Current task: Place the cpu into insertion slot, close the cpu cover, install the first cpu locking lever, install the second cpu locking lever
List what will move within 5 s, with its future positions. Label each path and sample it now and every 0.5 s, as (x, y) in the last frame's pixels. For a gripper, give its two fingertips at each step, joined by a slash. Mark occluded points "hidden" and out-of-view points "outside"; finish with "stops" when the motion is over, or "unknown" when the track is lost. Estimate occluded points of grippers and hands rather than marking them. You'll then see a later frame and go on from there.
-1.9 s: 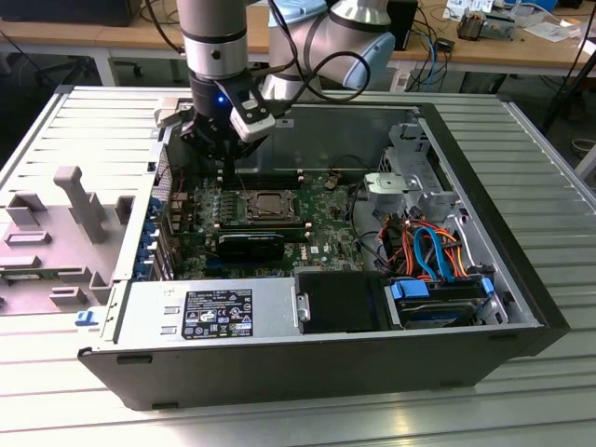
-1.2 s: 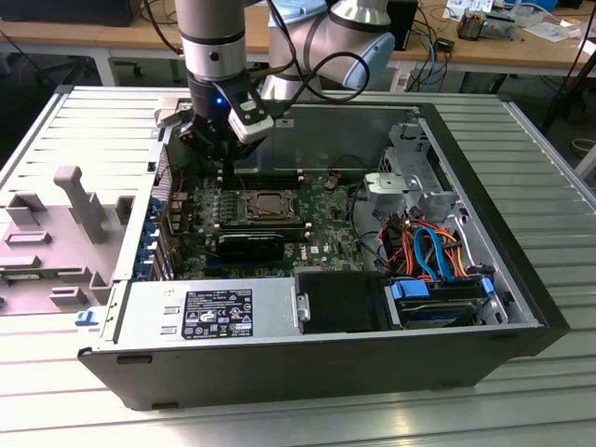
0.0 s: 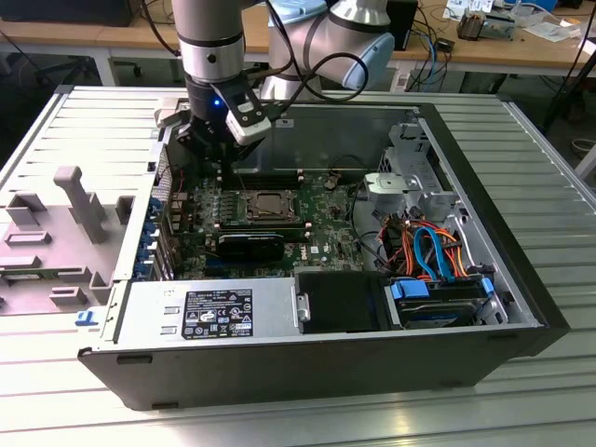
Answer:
gripper: (228, 179)/(227, 179) (226, 179)/(226, 179) (221, 178)/(221, 178) (221, 175)/(221, 175) (222, 173)/(222, 173) (225, 172)/(225, 172) (228, 172)/(228, 172) (232, 172)/(231, 172) (235, 171)/(235, 172) (238, 171)/(238, 171) (240, 171)/(240, 171)

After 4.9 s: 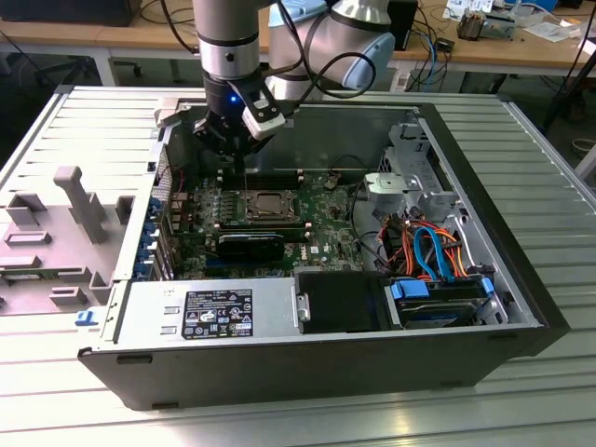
metal CPU locking lever: (246, 181) (247, 181) (256, 181) (264, 182) stops

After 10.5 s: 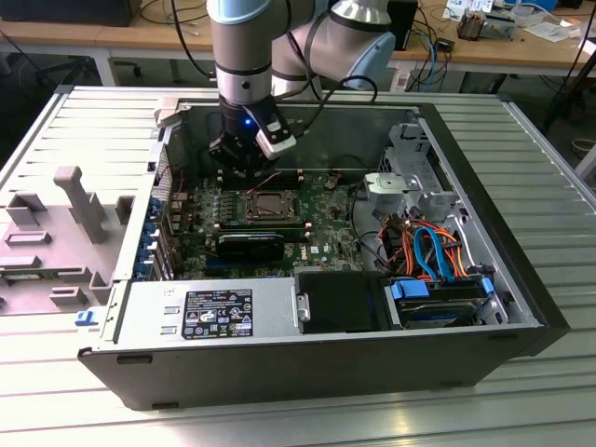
gripper: (251, 186)/(250, 186) (251, 188)/(251, 188) (252, 190)/(252, 190) (255, 190)/(254, 190) (258, 190)/(258, 190) (263, 190)/(263, 190) (267, 190)/(267, 190) (271, 190)/(271, 190) stops

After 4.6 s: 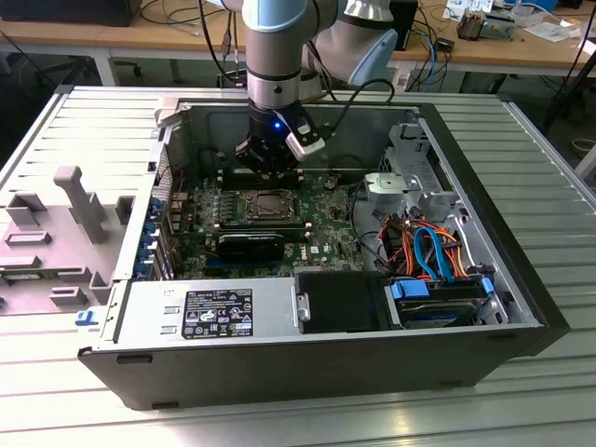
gripper: (273, 188)/(273, 188) (274, 187)/(273, 187) (274, 183)/(274, 183) (274, 179)/(273, 179) (273, 175)/(272, 175) (271, 175)/(271, 175) (267, 175)/(267, 175) (261, 175)/(260, 175) (256, 176)/(256, 176) stops

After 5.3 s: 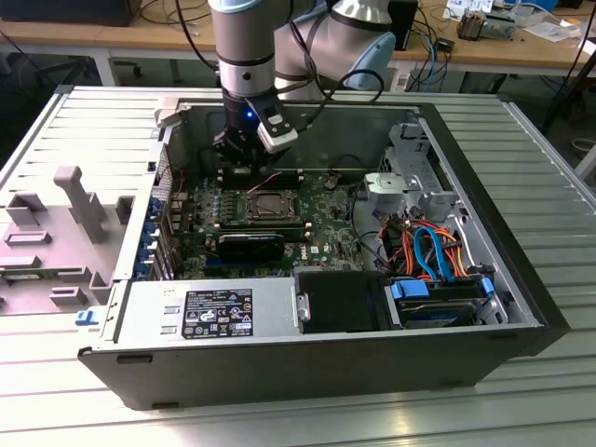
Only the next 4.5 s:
metal CPU locking lever: (264, 182) (265, 184) (266, 186) (267, 188) (268, 189) stops
gripper: (257, 182)/(256, 182) (257, 185)/(257, 185) (259, 187)/(259, 187) (263, 188)/(262, 188) (264, 189)/(264, 189) (266, 190)/(266, 190) (267, 190)/(267, 190) stops

